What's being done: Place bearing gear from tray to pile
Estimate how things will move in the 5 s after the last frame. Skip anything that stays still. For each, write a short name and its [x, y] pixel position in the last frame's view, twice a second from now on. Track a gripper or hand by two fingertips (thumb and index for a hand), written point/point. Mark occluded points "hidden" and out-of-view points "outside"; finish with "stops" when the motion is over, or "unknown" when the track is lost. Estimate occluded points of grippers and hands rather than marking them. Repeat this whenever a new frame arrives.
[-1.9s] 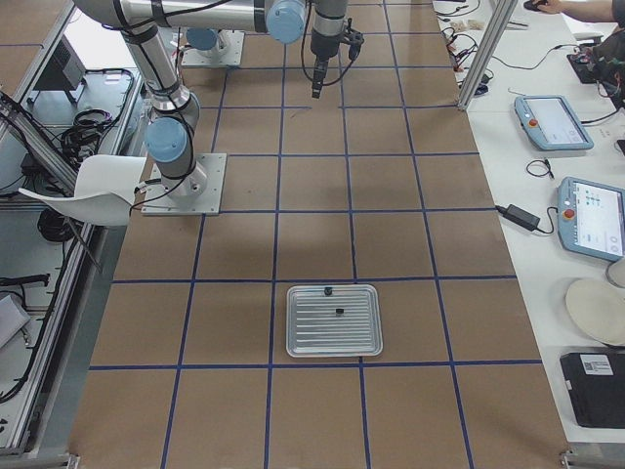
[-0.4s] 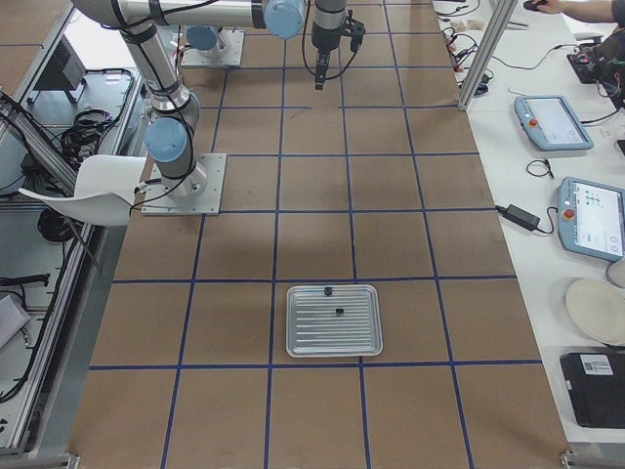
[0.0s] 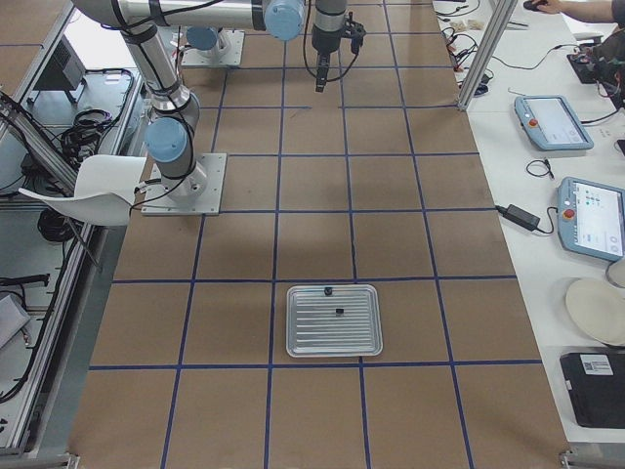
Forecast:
robot's right gripper: [321, 70]/[319, 91] [327, 99]/[326, 120] [338, 152]/[337, 177] [343, 209]/[344, 237] [347, 264]/[351, 295] [345, 294]/[349, 324] [342, 298]/[345, 325] [342, 304]/[345, 325] [342, 312]/[342, 317] [347, 281]/[347, 286] [366, 200]/[366, 204]

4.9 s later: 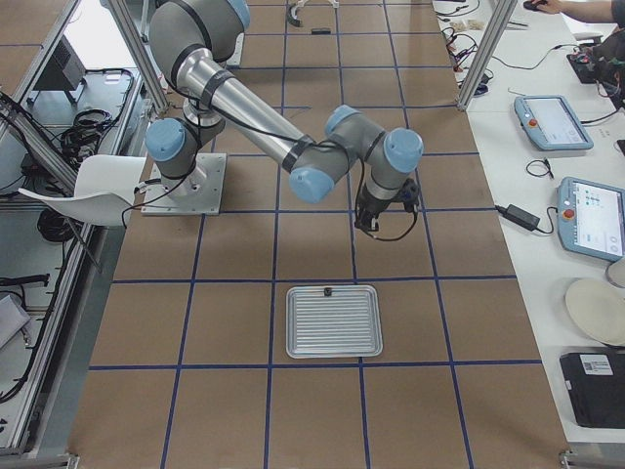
robot's left gripper: outside outside outside outside outside outside outside [333, 1]/[336, 12] [338, 34]/[342, 46] [339, 58]/[342, 70] [321, 80]/[323, 92]
robot's right gripper: [360, 223]/[361, 228] [367, 155]/[367, 158] [350, 108]/[350, 111] [330, 87]/[330, 90] [322, 88]/[322, 91] [331, 79]/[329, 93] [352, 98]/[350, 117] [356, 136]/[362, 158] [351, 181]/[367, 203] [336, 219]/[358, 239] [322, 262]/[350, 277]

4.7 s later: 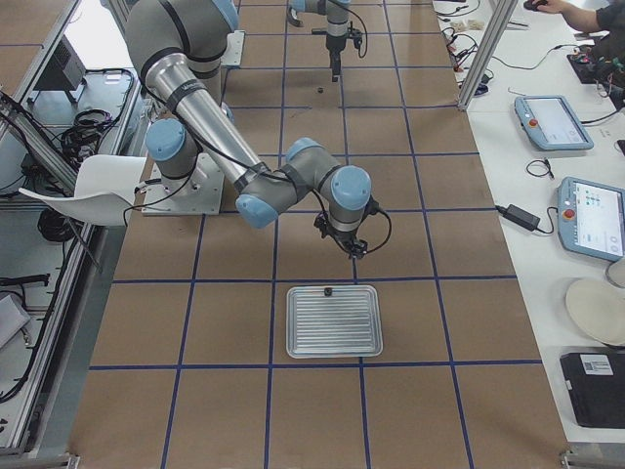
robot's left gripper: [332, 69]/[334, 82] [317, 83]/[319, 95] [320, 83]/[323, 96] [320, 86]/[322, 96] [321, 87]/[322, 92] [327, 72]/[328, 76] [330, 46]/[330, 51] [328, 21]/[328, 25] [324, 8]/[324, 12] [321, 14]/[321, 17] [321, 15]/[321, 18]
robot's right gripper: [327, 237]/[352, 256] [324, 280]/[354, 292] [325, 295]/[355, 303] [319, 290]/[348, 296] [319, 291]/[346, 295] [319, 290]/[341, 294] [327, 293]/[334, 294] [332, 286]/[340, 288] [351, 238]/[359, 240] [366, 175]/[373, 177] [364, 122]/[370, 125]

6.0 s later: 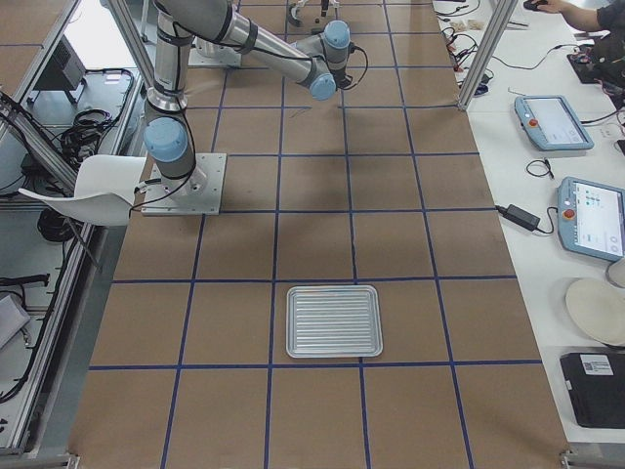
robot's left gripper: [322, 6]/[322, 17] [325, 9]/[327, 20] [327, 14]/[330, 25] [329, 20]/[332, 31] [327, 40]/[332, 53] [319, 64]/[326, 77] [316, 80]/[321, 93] [316, 85]/[321, 98] [319, 91]/[322, 97] [323, 79]/[325, 82] [325, 43]/[327, 47]
robot's right gripper: [331, 87]/[336, 89] [320, 81]/[325, 83] [318, 79]/[331, 83] [336, 83]/[355, 94] [344, 87]/[354, 107] [334, 74]/[335, 96] [326, 74]/[324, 94] [325, 75]/[324, 95] [323, 80]/[322, 99] stops

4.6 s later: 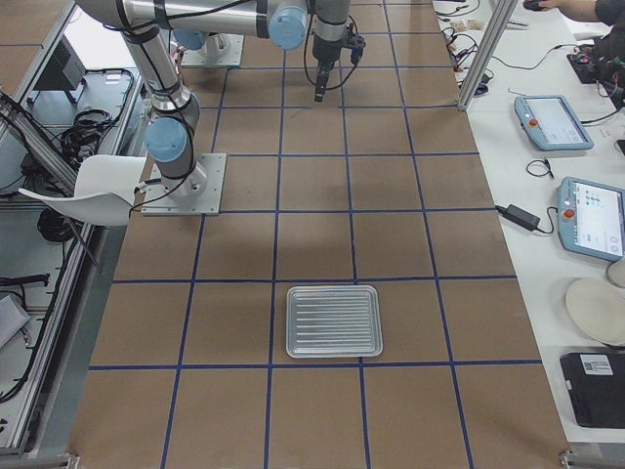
person's hand: [539, 5]/[531, 1] [538, 6]/[530, 2] [538, 7]/[529, 3] [537, 8]/[528, 3] [537, 8]/[528, 3] [537, 8]/[528, 3] [537, 8]/[528, 3] [540, 6]/[531, 2] [547, 4]/[541, 1] [558, 9]/[552, 5] [568, 13]/[563, 10]
robot's left gripper: [324, 74]/[326, 78] [325, 39]/[326, 42] [319, 13]/[319, 16] [314, 5]/[314, 8] [314, 8]/[313, 11] [317, 10]/[317, 13] [319, 2]/[319, 10] outside/[328, 4] outside outside outside/[324, 5]

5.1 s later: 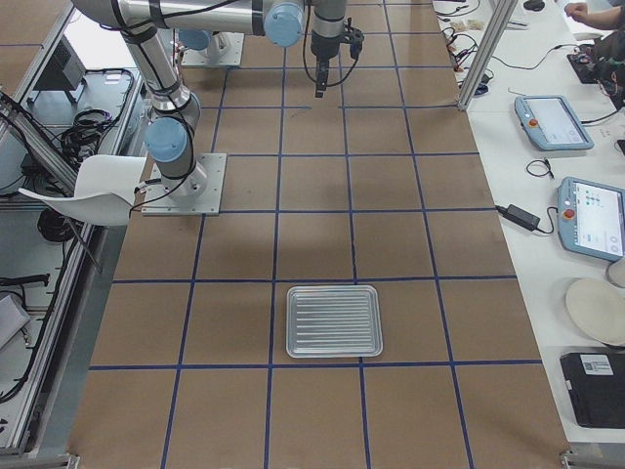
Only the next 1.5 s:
robot's left gripper: outside/[324, 4] outside outside outside

